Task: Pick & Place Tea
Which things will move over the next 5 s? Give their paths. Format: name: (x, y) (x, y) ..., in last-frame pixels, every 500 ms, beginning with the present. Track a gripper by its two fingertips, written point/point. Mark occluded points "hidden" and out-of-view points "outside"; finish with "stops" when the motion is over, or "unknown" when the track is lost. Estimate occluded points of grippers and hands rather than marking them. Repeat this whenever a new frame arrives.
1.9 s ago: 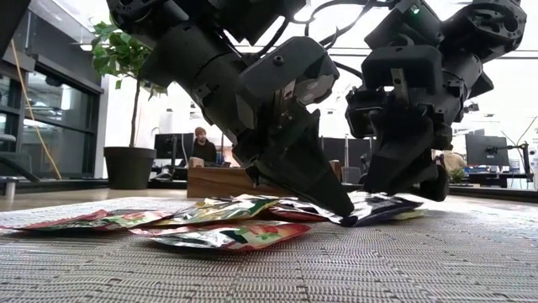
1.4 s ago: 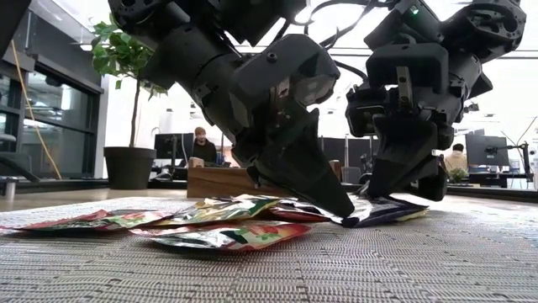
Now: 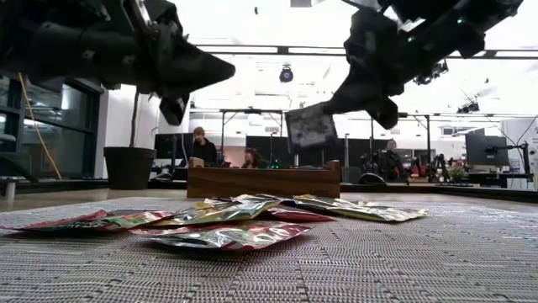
dark purple tea packet: (311, 129) (312, 142) (314, 171) (313, 171) (313, 172) (313, 172) (313, 172) (313, 172) hidden hidden hidden
robot's left gripper: (234, 59)/(234, 59) (221, 41)/(221, 41) (220, 41)/(220, 41) (221, 47)/(221, 47) (220, 57)/(220, 57) (224, 69)/(224, 69) (264, 86)/(264, 86) (332, 114)/(332, 114) (377, 148)/(377, 148) (365, 180)/(365, 180) (358, 210)/(358, 210)
robot's right gripper: (323, 112)/(323, 112) (322, 129)/(322, 129) (321, 159)/(321, 159) (319, 160)/(320, 161) (325, 145)/(330, 153) (335, 93)/(337, 100) (386, 127)/(386, 127) (410, 140)/(410, 142) (411, 138)/(413, 145) (409, 136)/(411, 145) (415, 133)/(420, 145)

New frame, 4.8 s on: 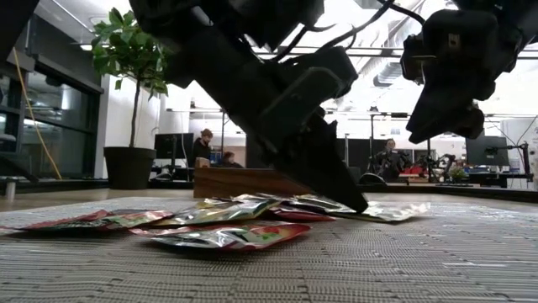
yellow-green tea packet: (379, 211) (378, 210) (378, 208) (378, 209) (379, 209) (381, 209) (375, 206) (363, 173) (339, 105) (302, 94) (277, 116)
robot's left gripper: (362, 198)/(362, 198) (355, 216)/(355, 216) (354, 217)/(354, 217) (354, 217)/(354, 217) (354, 217)/(354, 217) (373, 192)/(373, 192) (377, 87)/(377, 87) (297, 85)/(297, 85) (242, 85)/(242, 85) (218, 78)/(218, 78) (217, 72)/(217, 72)
robot's right gripper: (408, 131)/(411, 141) (415, 144)/(423, 164) (394, 185)/(412, 216) (392, 185)/(407, 212) (394, 198)/(395, 200) (398, 202)/(398, 202) (396, 204)/(396, 204) (371, 149)/(371, 149) (352, 84)/(352, 85) (307, 66)/(307, 67) (282, 118)/(282, 118)

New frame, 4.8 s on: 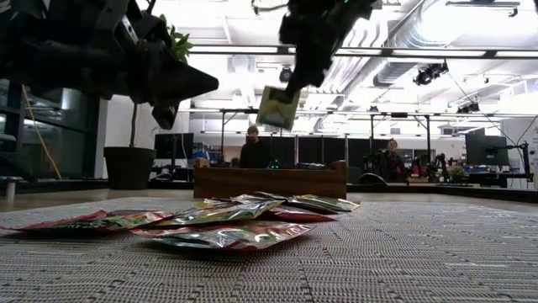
yellow-green tea packet: (278, 108) (276, 130) (274, 151) (272, 171) (272, 171) (272, 171) (272, 171) (269, 171) hidden hidden hidden
robot's left gripper: (218, 73)/(218, 73) (217, 73)/(217, 73) (215, 78)/(215, 78) (213, 75)/(212, 75) (208, 86)/(208, 86) (216, 93)/(216, 93) (271, 96)/(271, 95) (319, 133)/(319, 132) (320, 172)/(320, 172) (312, 182)/(312, 182) (308, 186)/(308, 186)
robot's right gripper: (286, 96)/(286, 96) (281, 137)/(281, 137) (278, 139)/(278, 139) (280, 137)/(282, 142) (316, 133)/(318, 145) (327, 170)/(328, 180) (339, 178)/(338, 188) (332, 181)/(329, 189) (340, 187)/(340, 194) (334, 188)/(336, 192) (329, 188)/(333, 190)

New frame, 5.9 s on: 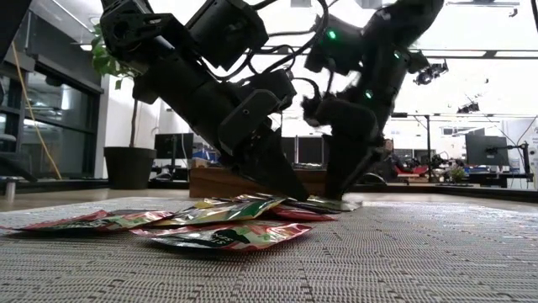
red-green tea packet: (224, 236) (222, 236) (196, 243) (201, 242) (201, 242) (201, 242) (201, 242) (156, 232) (101, 218) (45, 205) (34, 202)
red-green tea packet: (94, 221) (92, 222) (69, 224) (76, 224) (76, 224) (76, 224) (76, 224) hidden hidden hidden hidden
golden yellow tea packet: (219, 213) (219, 213) (205, 216) (209, 215) (209, 215) (209, 215) (209, 215) (206, 215) (202, 214) (198, 214) (198, 214)
dark foil tea packet: (292, 205) (294, 206) (294, 207) (300, 207) (304, 207) (304, 207) (304, 207) (300, 207) (296, 208) (291, 209) (290, 209)
robot's left gripper: (307, 186)/(307, 186) (304, 189)/(304, 189) (304, 189)/(304, 189) (304, 189)/(304, 189) (308, 178)/(308, 178) (329, 147)/(329, 147) (326, 164)/(326, 164) (339, 190)/(339, 190) (328, 198)/(328, 198) (330, 204)/(330, 204) (330, 204)/(330, 204)
robot's right gripper: (329, 200)/(335, 202) (341, 217)/(346, 218) (343, 216)/(343, 217) (330, 162)/(330, 162) (330, 140)/(330, 140) (368, 178)/(368, 178) (372, 181)/(372, 181) (376, 183)/(376, 183) (373, 182)/(373, 183) (358, 167)/(360, 172) (345, 170)/(359, 188)

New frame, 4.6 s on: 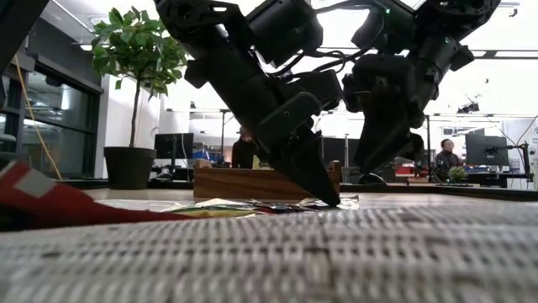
red-green tea packet: (34, 202) (34, 202) (34, 203) (34, 204) (34, 205) (34, 205) (34, 206) (26, 203) (13, 199) (39, 208) (91, 228)
robot's left gripper: (330, 204)/(330, 204) (329, 205)/(329, 205) (327, 206)/(327, 206) (326, 207)/(326, 207) (327, 206)/(327, 206) (327, 206)/(327, 206) (329, 205)/(329, 205) (329, 205)/(329, 205) (323, 205)/(323, 205) (293, 217)/(293, 217) (279, 221)/(279, 221)
robot's right gripper: (355, 164)/(360, 173) (341, 174)/(356, 192) (349, 184)/(362, 200) (346, 186)/(354, 201) (351, 193)/(351, 194) (353, 192)/(354, 196) (350, 197)/(352, 207) (344, 209)/(346, 215) (349, 214)/(349, 215) (353, 218)/(353, 218) (354, 209)/(354, 209)

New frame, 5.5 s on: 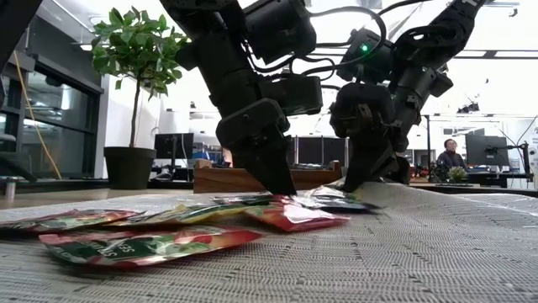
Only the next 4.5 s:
yellow-green tea packet: (335, 189) (339, 185) (343, 180) (361, 140) (337, 110) (308, 107) (288, 124) (268, 141) (269, 151) (270, 171)
red-green tea packet: (143, 247) (138, 249) (134, 251) (123, 247) stops
red-green tea packet: (61, 221) (57, 222) (53, 223) (46, 223) stops
golden yellow tea packet: (183, 215) (182, 215) (181, 215) (170, 215) stops
red tea packet: (294, 216) (294, 218) (293, 220) (280, 219) stops
robot's left gripper: (275, 223)/(275, 223) (272, 224)/(272, 224) (273, 223)/(273, 223) (284, 178)/(284, 178) (284, 90)/(284, 90) (267, 88)/(267, 88) (220, 77)/(220, 77) stops
robot's right gripper: (353, 198)/(354, 198) (352, 197)/(354, 199) (352, 170)/(352, 170) (370, 130)/(370, 130) (346, 105)/(346, 105) (315, 103)/(315, 103) (297, 121)/(297, 121) (276, 136)/(276, 136) (277, 144)/(277, 144) (280, 146)/(281, 148)

